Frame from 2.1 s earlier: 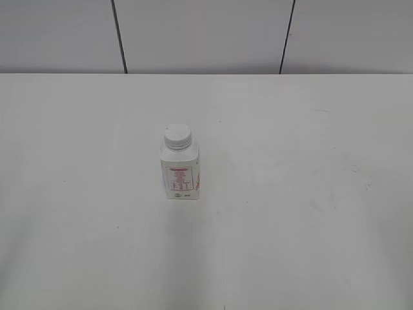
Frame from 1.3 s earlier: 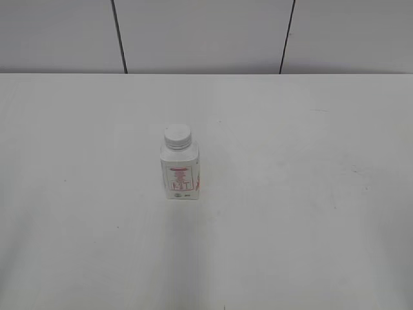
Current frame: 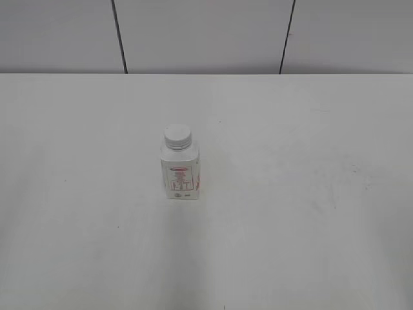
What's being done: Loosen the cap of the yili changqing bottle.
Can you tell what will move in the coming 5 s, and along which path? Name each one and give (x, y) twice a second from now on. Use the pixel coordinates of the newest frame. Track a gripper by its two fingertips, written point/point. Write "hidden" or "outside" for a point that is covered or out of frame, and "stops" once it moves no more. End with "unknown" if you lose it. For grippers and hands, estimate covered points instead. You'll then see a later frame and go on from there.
robot's left gripper: outside outside outside outside outside outside (9, 65)/(40, 73) (57, 105)/(78, 116) (108, 137)/(117, 156) (149, 153)/(155, 176) (156, 152)/(162, 174)

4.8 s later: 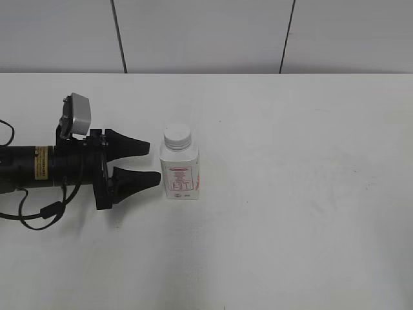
robot's left gripper: (153, 154)/(159, 176) (163, 155)/(168, 177) (176, 158)/(181, 182) (187, 158)/(191, 178) (188, 161)/(191, 177) (188, 161)/(191, 177) stops
robot's right gripper: outside outside outside outside outside (408, 70)/outside (287, 94)/(318, 86) (200, 99)/(231, 89) (166, 131)/(195, 118) (172, 138)/(200, 124) (169, 149)/(195, 137)

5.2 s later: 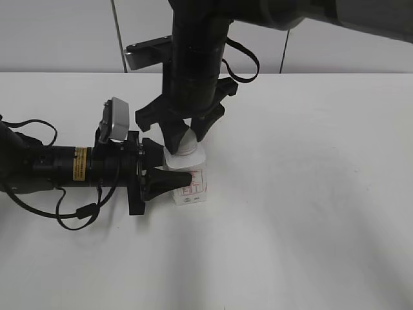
white bottle cap: (183, 139) (183, 137) (183, 126) (208, 99) (286, 94) (334, 147) (321, 169) stops
robot's left gripper: (188, 164)/(191, 180) (188, 164)/(191, 180) (188, 164)/(191, 180) (188, 165)/(191, 180) (188, 165)/(191, 180) (188, 165)/(191, 180) (188, 165)/(191, 180) (188, 162)/(192, 184) (174, 160)/(177, 185) (144, 148)/(147, 172) (59, 79)/(84, 100)
robot's right gripper: (172, 148)/(193, 137) (180, 151)/(185, 132) (178, 135)/(182, 115) (186, 106)/(208, 96) (281, 97)/(305, 92) (319, 156)/(342, 154) (309, 171)/(333, 168) (303, 167)/(337, 165) (309, 140)/(344, 139) (315, 115)/(351, 113) (324, 76)/(361, 69)

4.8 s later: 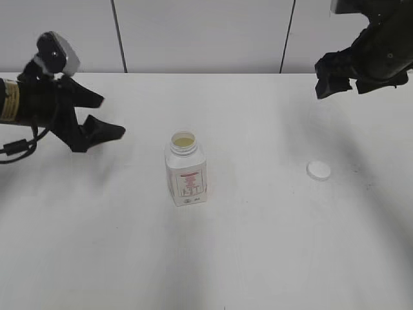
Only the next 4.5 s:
robot's left gripper: (109, 107)/(123, 131) outside/(22, 99) outside outside outside outside outside stops
robot's right gripper: (321, 95)/(357, 90) (333, 54)/(371, 45) (370, 48)/(411, 37) outside outside outside outside outside stops

